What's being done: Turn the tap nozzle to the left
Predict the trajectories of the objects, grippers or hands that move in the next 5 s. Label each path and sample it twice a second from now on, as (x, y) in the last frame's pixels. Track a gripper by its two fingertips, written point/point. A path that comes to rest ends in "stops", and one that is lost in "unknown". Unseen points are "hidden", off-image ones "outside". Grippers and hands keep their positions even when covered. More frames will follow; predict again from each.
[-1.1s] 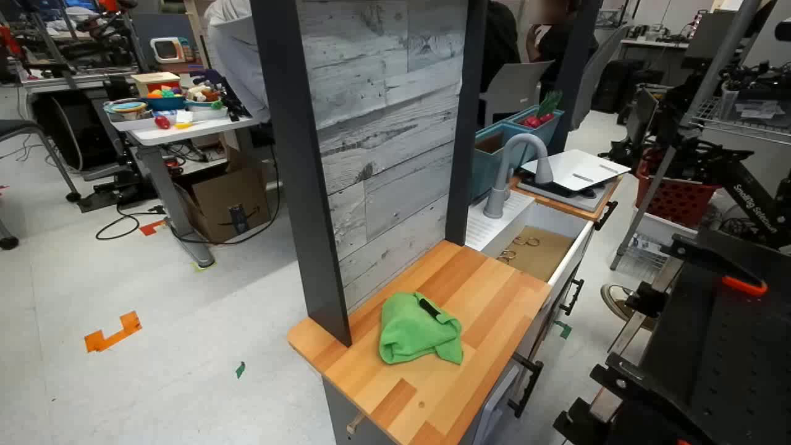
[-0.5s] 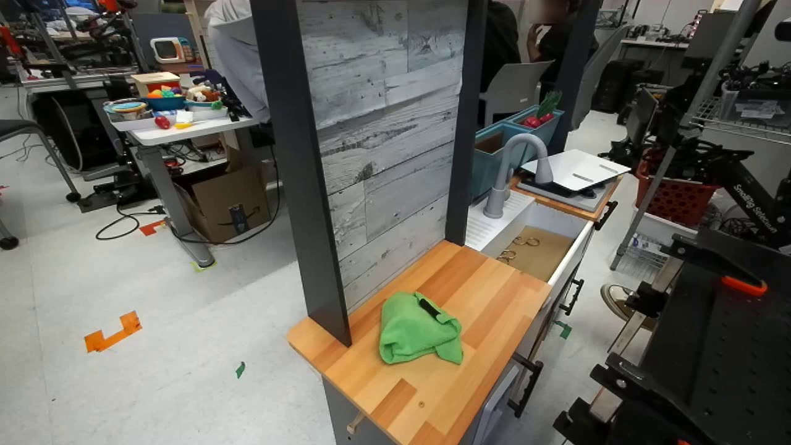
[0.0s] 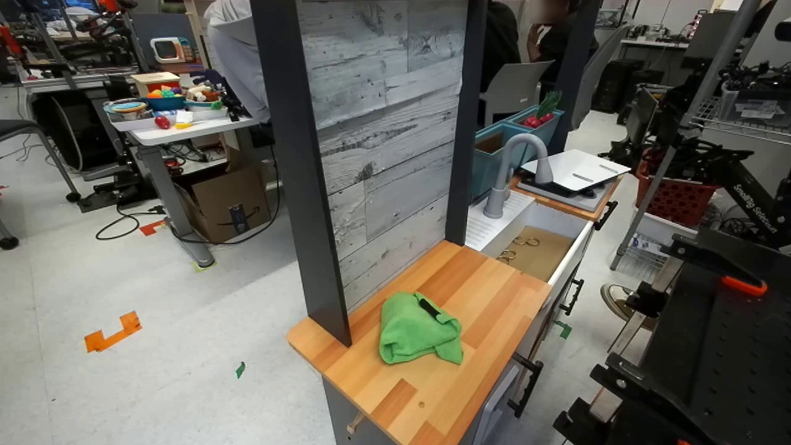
gripper: outside outside outside outside outside (605, 19)/(587, 24) (583, 80)/(565, 87) (578, 111)/(559, 118) (577, 119)/(558, 126) (574, 122)/(555, 130) (555, 137)/(536, 148)

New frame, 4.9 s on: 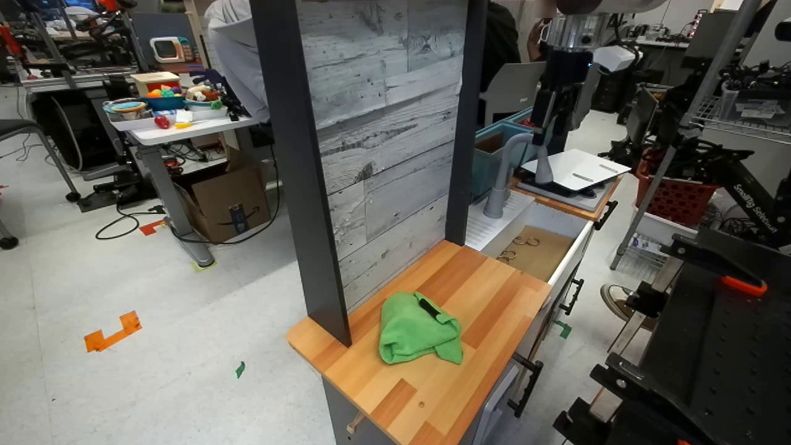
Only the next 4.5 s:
grey curved tap nozzle: (517, 171) (517, 171) (517, 171) (515, 171) (512, 173) (505, 173) (498, 172) stops
gripper: (557, 136)/(539, 146) (545, 150)/(532, 159) (543, 156)/(538, 160) (542, 158)/(537, 161) (535, 161)/(528, 163) (521, 163)/(512, 162) (505, 161)/(495, 158) (490, 158)/(478, 153) (491, 158)/(462, 143) (512, 144)/(481, 128)

